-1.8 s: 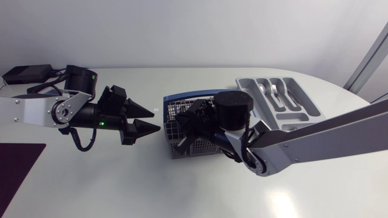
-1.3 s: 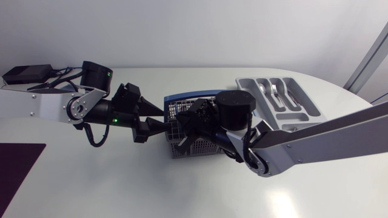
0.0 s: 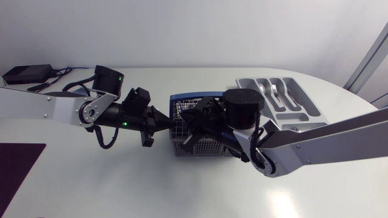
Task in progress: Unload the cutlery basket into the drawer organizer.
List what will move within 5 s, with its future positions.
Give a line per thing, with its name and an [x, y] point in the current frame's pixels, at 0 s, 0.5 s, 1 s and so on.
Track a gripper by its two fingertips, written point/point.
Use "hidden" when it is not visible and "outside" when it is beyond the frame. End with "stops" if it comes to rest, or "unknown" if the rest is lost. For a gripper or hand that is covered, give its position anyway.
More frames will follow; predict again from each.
gray cutlery basket with blue handle: [207, 125] [211, 125] [213, 126] [214, 126] [214, 129] [215, 134] [215, 134] [215, 134] [214, 132] stops
blue chopstick: [182, 121] [187, 121] [189, 122] [191, 123] [192, 125] [193, 126] [193, 126] [193, 126] [193, 124] stops
robot's left gripper: [176, 130]/[177, 133] [181, 129]/[182, 132] [182, 129]/[184, 133] [181, 129]/[183, 133] [181, 129]/[182, 132] [176, 127]/[178, 130] [182, 125]/[186, 136] [187, 121]/[194, 140] [191, 117]/[200, 136] [191, 111]/[200, 124] [192, 112]/[196, 117]
robot's right gripper: [181, 113]/[181, 113] [185, 112]/[185, 111] [185, 108]/[185, 107] [181, 117]/[194, 104] [199, 129]/[220, 107] [232, 131]/[254, 110] [241, 130]/[262, 111] [264, 125]/[285, 108] [273, 126]/[293, 109] stops

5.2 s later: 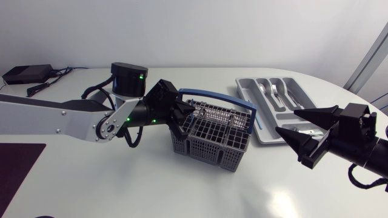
robot's left gripper: [194, 113]/[197, 117] [198, 112]/[200, 116] [197, 115]/[199, 117] [190, 116]/[195, 122] [189, 110]/[199, 124] [191, 107]/[201, 120] [195, 107]/[198, 111] [195, 108]/[197, 110] [193, 105]/[196, 107] [194, 108]/[196, 110] [195, 109]/[197, 112]
robot's right gripper: [274, 129]/[293, 112] [274, 131]/[293, 114] [274, 131]/[294, 115] [276, 132]/[295, 115] [280, 131]/[299, 115] [282, 132]/[301, 115] [282, 132]/[301, 116] [281, 134]/[300, 117] [281, 134]/[300, 118] stops

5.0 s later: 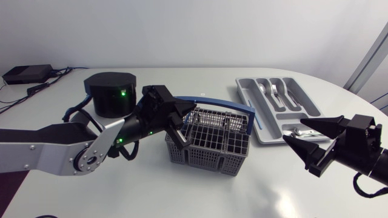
gray cutlery basket with blue handle: [210, 136] [208, 135] [206, 133] [207, 132] [207, 132] [207, 132] [209, 128] [211, 129] [211, 130] [218, 130] [228, 134]
blue chopstick: [185, 124] [184, 117] [184, 111] [183, 109] [182, 108] [182, 108] [185, 102] [186, 105] [188, 105] [186, 95] [185, 94]
robot's left gripper: [195, 109]/[197, 112] [196, 104]/[198, 107] [196, 94]/[198, 98] [193, 92]/[195, 95] [193, 91]/[196, 94] [193, 91]/[196, 94] [193, 86]/[196, 89] [195, 93]/[198, 97] [195, 91]/[198, 95] [193, 82]/[197, 86] [190, 83]/[194, 87]
robot's right gripper: [281, 137]/[300, 121] [281, 137]/[300, 121] [281, 137]/[300, 121] [281, 137]/[300, 121] [272, 139]/[287, 122] [227, 129]/[229, 127] [201, 133]/[202, 133] [198, 134]/[198, 133] [197, 129]/[197, 129] [197, 124]/[197, 124] [204, 130]/[212, 119]

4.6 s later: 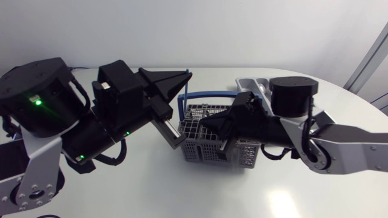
gray cutlery basket with blue handle: [219, 130] [230, 135] [239, 141] [246, 146] [247, 147] [247, 147] [227, 140] [207, 130] [202, 127] stops
blue chopstick: [186, 93] [185, 95] [185, 97] [186, 98] [185, 98] [184, 97] [181, 95] [176, 92] [186, 91] [201, 82] [210, 82]
robot's left gripper: [192, 80]/[196, 85] [190, 85]/[194, 89] [191, 85]/[195, 90] [192, 87]/[196, 92] [191, 86]/[195, 90] [190, 86]/[194, 91] [186, 81]/[191, 86] [183, 81]/[187, 85] [189, 80]/[194, 84] [208, 52]/[213, 55] [213, 61]/[218, 63]
robot's right gripper: [199, 122]/[200, 121] [203, 136]/[212, 124] [194, 151]/[204, 132] [217, 167]/[225, 136] [292, 142]/[304, 126] [310, 129]/[313, 127] [270, 143]/[271, 142] [239, 114]/[240, 113] [260, 118]/[265, 114] [230, 123]/[240, 107] [216, 108]/[226, 96]

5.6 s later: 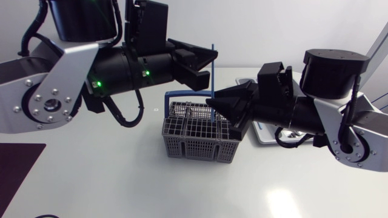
gray cutlery basket with blue handle: [202, 127] [202, 127] [202, 127] [202, 127] [202, 127] [202, 127] [202, 127] [201, 127] [192, 123] [184, 120] [183, 121]
blue chopstick: [213, 83] [212, 83] [238, 77] [260, 78] [268, 91] [263, 113] stops
robot's left gripper: [216, 61]/[221, 63] [216, 61]/[221, 63] [201, 53]/[226, 64] [150, 32]/[178, 45] [131, 58]/[156, 73] [132, 84]/[154, 99] [139, 101]/[158, 116] [150, 111]/[168, 128] [144, 110]/[161, 126] [141, 110]/[158, 126] [140, 112]/[157, 130]
robot's right gripper: [205, 101]/[211, 94] [207, 96]/[208, 96] [206, 106]/[207, 105] [270, 85]/[270, 85] [262, 99]/[263, 99] [259, 113]/[263, 113] [254, 107]/[268, 105] [238, 118]/[254, 113] [225, 113]/[241, 108] [219, 113]/[234, 108] [227, 113]/[248, 106]

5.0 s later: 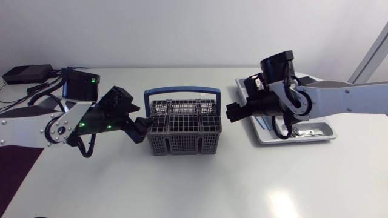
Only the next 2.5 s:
robot's left gripper: [140, 112]/[157, 130] [119, 96]/[139, 114] [84, 90]/[110, 100] [62, 94]/[93, 105] [51, 113]/[84, 120] [49, 131]/[84, 134]
robot's right gripper: [227, 113]/[248, 106] [238, 112]/[264, 104] [267, 108]/[298, 98] [306, 109]/[346, 101] [312, 122]/[352, 117] [308, 131]/[344, 130]

